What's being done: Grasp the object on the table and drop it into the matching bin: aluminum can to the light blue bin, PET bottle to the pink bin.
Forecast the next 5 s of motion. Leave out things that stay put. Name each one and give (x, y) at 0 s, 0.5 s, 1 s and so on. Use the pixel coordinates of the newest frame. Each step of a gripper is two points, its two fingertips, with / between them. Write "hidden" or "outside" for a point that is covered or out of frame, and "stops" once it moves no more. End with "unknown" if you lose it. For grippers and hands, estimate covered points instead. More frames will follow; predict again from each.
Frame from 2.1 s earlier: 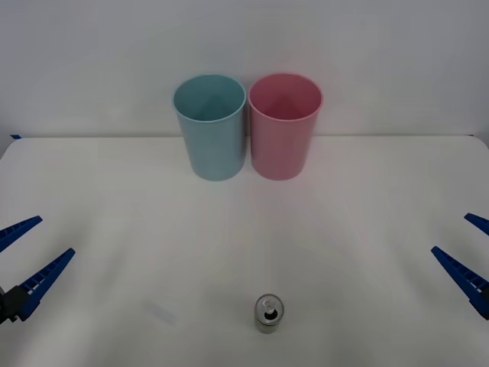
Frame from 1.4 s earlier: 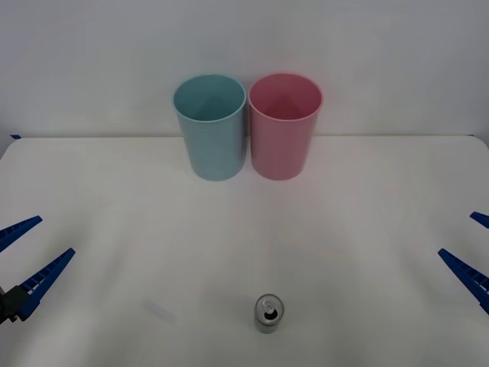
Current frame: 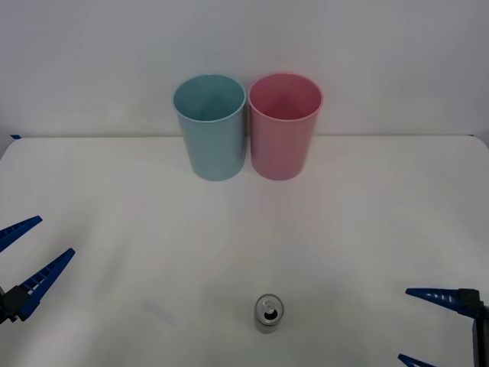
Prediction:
black aluminum can: (269, 313) (269, 313) (269, 313) (269, 313) (269, 313) (269, 313) (269, 313) (270, 313) (280, 306) (293, 298) (308, 283)
robot's right gripper: (404, 355)/(411, 295) outside/(379, 309) (340, 364)/(347, 304) (308, 354)/(320, 299) (281, 347)/(297, 294) (259, 342)/(276, 290) (251, 341)/(270, 289) (256, 325)/(264, 303) (262, 311)/(264, 307) (279, 299)/(280, 295) (293, 281)/(295, 277)

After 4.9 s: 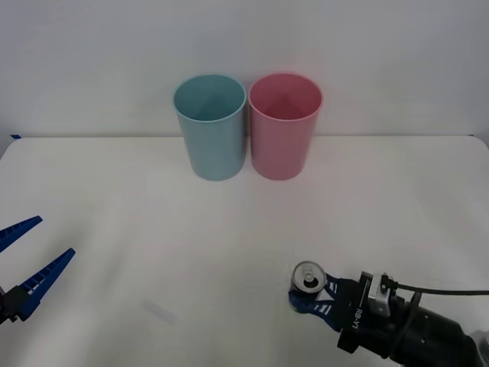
black aluminum can: (307, 286) (311, 261) (310, 224) (302, 180) (277, 136) (254, 103) (234, 76) (212, 51) (203, 42) (202, 41) hidden
robot's right gripper: (292, 284)/(294, 281) (296, 258)/(298, 254) (292, 223)/(294, 219) (287, 176)/(289, 172) (258, 126)/(260, 123) (237, 93)/(240, 90) (222, 60)/(225, 58) (199, 44)/(202, 43) (191, 34)/(194, 33) (191, 33)/(194, 32) (175, 38)/(211, 25)

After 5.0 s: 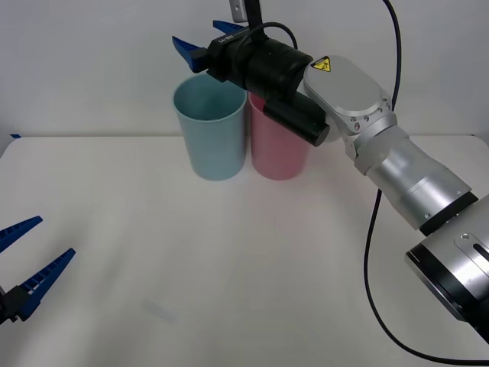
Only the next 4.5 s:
robot's right gripper: (175, 38)/(211, 25) (176, 43)/(217, 27) (206, 59)/(246, 37) (254, 91)/(293, 63) (294, 140)/(331, 102) (328, 187)/(365, 143) (367, 228)/(399, 182) (404, 259)/(430, 216) (426, 280)/(450, 238) (440, 290)/(462, 247)

